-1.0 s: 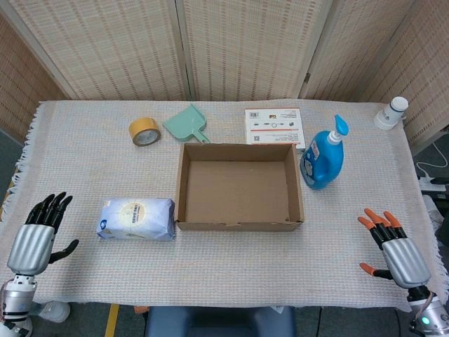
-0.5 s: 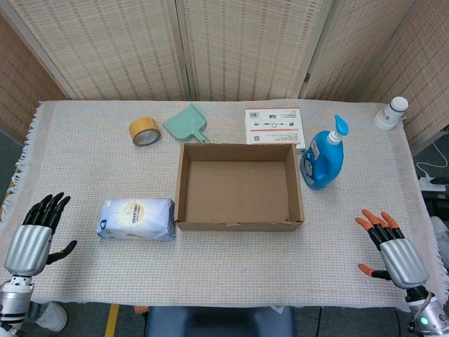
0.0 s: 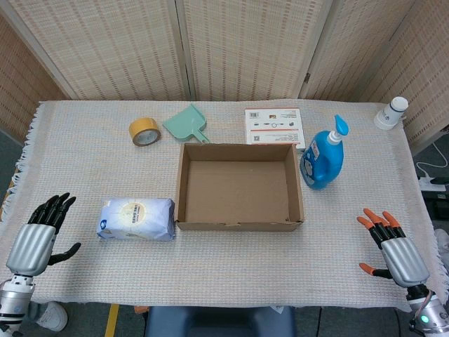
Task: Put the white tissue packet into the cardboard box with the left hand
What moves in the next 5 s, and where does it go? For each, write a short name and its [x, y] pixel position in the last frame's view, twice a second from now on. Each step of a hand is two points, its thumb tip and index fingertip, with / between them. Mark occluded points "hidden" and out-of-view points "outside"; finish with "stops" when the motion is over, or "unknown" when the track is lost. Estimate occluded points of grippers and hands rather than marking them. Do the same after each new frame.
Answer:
white tissue packet: [136, 219] [136, 219] [136, 219] [136, 219] [136, 219] [133, 219] [119, 207] [116, 183] [185, 179] [239, 189] [254, 176]
left robot hand: [80, 244]/[75, 197] [113, 251]/[117, 205] [140, 247]/[151, 204] [141, 239]/[153, 198] [141, 237]/[154, 196] [137, 235]/[148, 199] [122, 223]/[134, 186] [121, 202]/[135, 161] [184, 199]/[205, 158] [239, 206]/[262, 170] [255, 194]/[277, 159]
right robot hand: [360, 264]/[358, 218] [359, 265]/[357, 218] [362, 262]/[361, 216] [363, 262]/[361, 215] [363, 261]/[362, 215] [363, 261]/[362, 215] [363, 261]/[363, 215] [364, 261]/[363, 215] [366, 260]/[367, 213] stops

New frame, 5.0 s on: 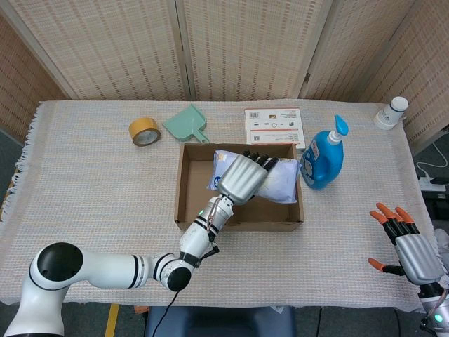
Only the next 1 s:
white tissue packet: [254, 176] [255, 189] [253, 192]
left robot hand: [255, 194]/[277, 159] [244, 185]/[269, 143] [159, 159]/[170, 119]
right robot hand: [368, 260]/[370, 212] [366, 261]/[367, 213] [363, 263]/[362, 216]

